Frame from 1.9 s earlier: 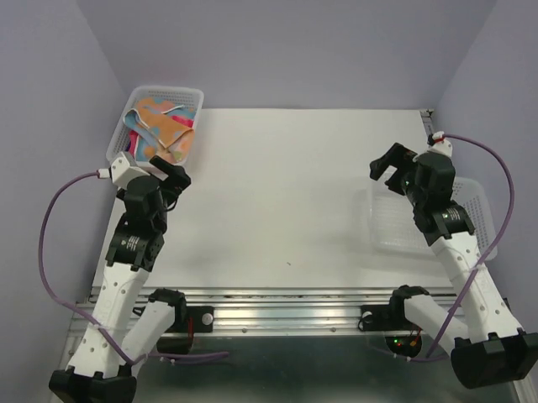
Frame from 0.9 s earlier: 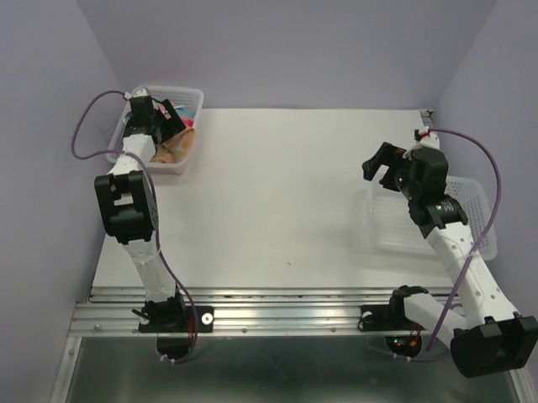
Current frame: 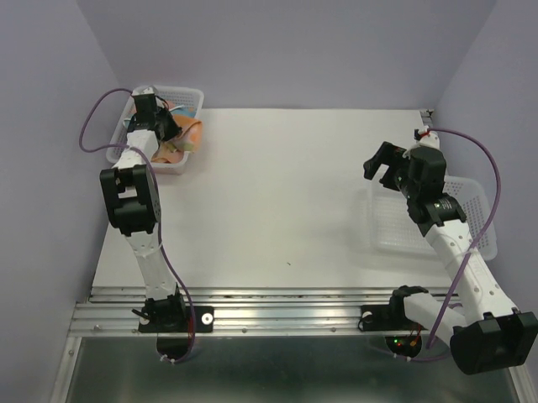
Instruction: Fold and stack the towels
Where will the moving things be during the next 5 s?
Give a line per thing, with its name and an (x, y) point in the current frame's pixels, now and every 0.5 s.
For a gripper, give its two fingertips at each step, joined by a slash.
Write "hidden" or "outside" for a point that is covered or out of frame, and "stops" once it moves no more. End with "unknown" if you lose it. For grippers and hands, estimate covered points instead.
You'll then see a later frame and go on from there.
orange polka-dot towel: (170, 134) (176, 126) (243, 74) (275, 148) (292, 194) (286, 198) (282, 201) (285, 201) (288, 201) stops
robot's left gripper: (180, 130)/(180, 130) (172, 92)/(172, 92) (247, 10)/(247, 10) (269, 88)/(269, 88) (233, 214)/(255, 208) (220, 233)/(243, 222) (223, 241)/(245, 229) (240, 240)/(258, 232) (260, 250)/(278, 245) (267, 253)/(276, 251) (274, 252)/(274, 252)
robot's right gripper: (366, 162)/(393, 170) (370, 157)/(397, 165) (372, 155)/(399, 163) (383, 156)/(411, 166) (312, 187)/(336, 186) (283, 205)/(307, 202) (284, 204)/(293, 204) (297, 203)/(297, 203) (308, 206)/(308, 206) (309, 207)/(309, 207) (312, 206)/(312, 206)

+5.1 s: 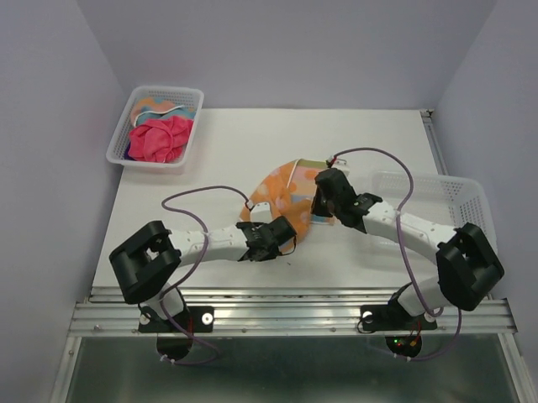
orange polka-dot towel: (289, 201) (300, 191) (287, 192) (285, 213) (270, 193) (251, 201) (248, 197) stops
robot's left gripper: (269, 251)/(269, 251) (266, 178)/(266, 178) (264, 144)/(264, 144) (261, 153)/(261, 153) (234, 127)/(234, 127) (231, 125)/(231, 125) (202, 141)/(223, 130) (227, 200)/(251, 190) (219, 258)/(242, 244) (222, 260)/(244, 248) (236, 257)/(237, 257)
robot's right gripper: (312, 204)/(312, 204) (318, 168)/(318, 168) (339, 135)/(339, 135) (337, 150)/(337, 150) (323, 135)/(323, 135) (316, 131)/(316, 131) (289, 147)/(299, 148) (278, 209)/(304, 206) (294, 233)/(313, 232) (299, 230)/(302, 230) (299, 229)/(299, 229)

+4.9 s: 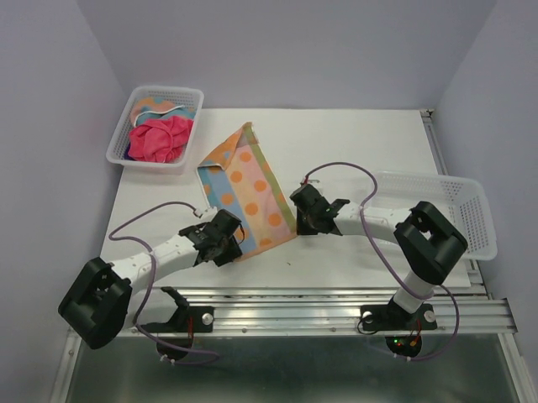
orange polka-dot towel: (247, 196) (248, 195) (255, 201) (270, 208) (284, 203) (276, 178) (275, 174) (276, 174) (276, 187) (275, 198) (275, 200)
robot's left gripper: (231, 259)/(240, 255) (237, 250)/(237, 250) (231, 161)/(231, 161) (236, 156)/(236, 156) (255, 141)/(255, 141) (240, 116)/(240, 116) (247, 106)/(247, 106) (250, 108)/(250, 108) (246, 144)/(246, 144) (241, 184)/(241, 184) (241, 198)/(241, 198)
robot's right gripper: (299, 229)/(299, 229) (298, 225)/(298, 225) (301, 163)/(301, 163) (328, 146)/(328, 146) (325, 129)/(325, 129) (324, 114)/(324, 114) (316, 112)/(316, 112) (311, 110)/(311, 110) (314, 142)/(314, 142) (308, 186)/(308, 186) (311, 203)/(311, 203)

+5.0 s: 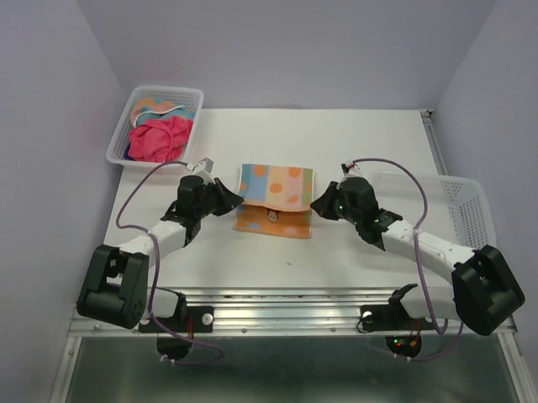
orange polka-dot towel: (275, 201) (275, 201) (275, 202) (275, 202) (275, 202) (275, 205) (275, 209) (275, 214) (274, 223) stops
robot's left gripper: (241, 198)/(241, 198) (239, 217)/(239, 217) (224, 220)/(244, 211) (234, 171)/(256, 166) (239, 172)/(254, 169) (245, 167)/(250, 167) (247, 170)/(247, 170) (241, 180)/(241, 180) (237, 202)/(237, 202) (236, 215)/(236, 215) (220, 225)/(240, 218)
robot's right gripper: (311, 203)/(311, 203) (310, 226)/(310, 226) (301, 226)/(322, 230) (298, 178)/(322, 180) (306, 177)/(320, 178) (309, 172)/(316, 172) (310, 176)/(310, 176) (310, 186)/(310, 186) (308, 208)/(308, 208) (308, 221)/(308, 221) (301, 233)/(320, 231)

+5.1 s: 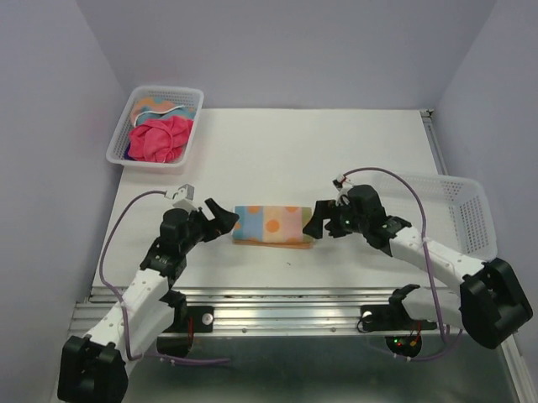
orange polka-dot towel: (273, 227) (273, 227) (282, 225) (319, 217) (359, 206) (379, 197) (383, 198) (388, 200) (399, 207) (405, 212) (408, 213)
robot's right gripper: (301, 231)/(321, 228) (300, 225)/(319, 225) (310, 227)/(310, 227) (345, 201)/(345, 201) (387, 191)/(387, 191) (413, 184)/(413, 184) (417, 200)/(417, 200) (421, 208)/(421, 208) (425, 209)/(425, 209) (436, 210)/(436, 210) (442, 206)/(442, 206)

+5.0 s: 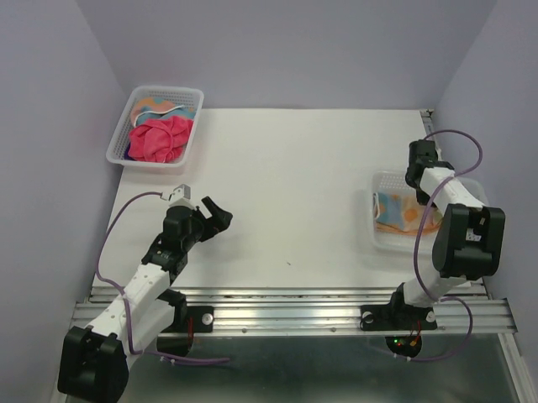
pink towel: (160, 139) (160, 139) (160, 139) (160, 139) (160, 139) (160, 139) (147, 121) (227, 125) (282, 177) (286, 206) (286, 206)
robot's left gripper: (209, 224)/(230, 214) (210, 224)/(230, 215) (206, 210)/(228, 199) (160, 133)/(183, 117) (149, 145)/(169, 130) (154, 135)/(154, 135) (126, 80)/(126, 80) (214, 60)/(214, 60) (242, 133)/(246, 132) (198, 189)/(220, 174) (230, 223)/(251, 212)
robot's right gripper: (442, 206)/(442, 206) (438, 204)/(458, 203) (415, 169)/(448, 175) (315, 159)/(342, 155) (315, 156)/(342, 153) (316, 160)/(343, 157) (322, 167)/(349, 165) (329, 170)/(356, 169) (346, 171)/(374, 173) (327, 183)/(354, 184) (313, 194)/(338, 194)

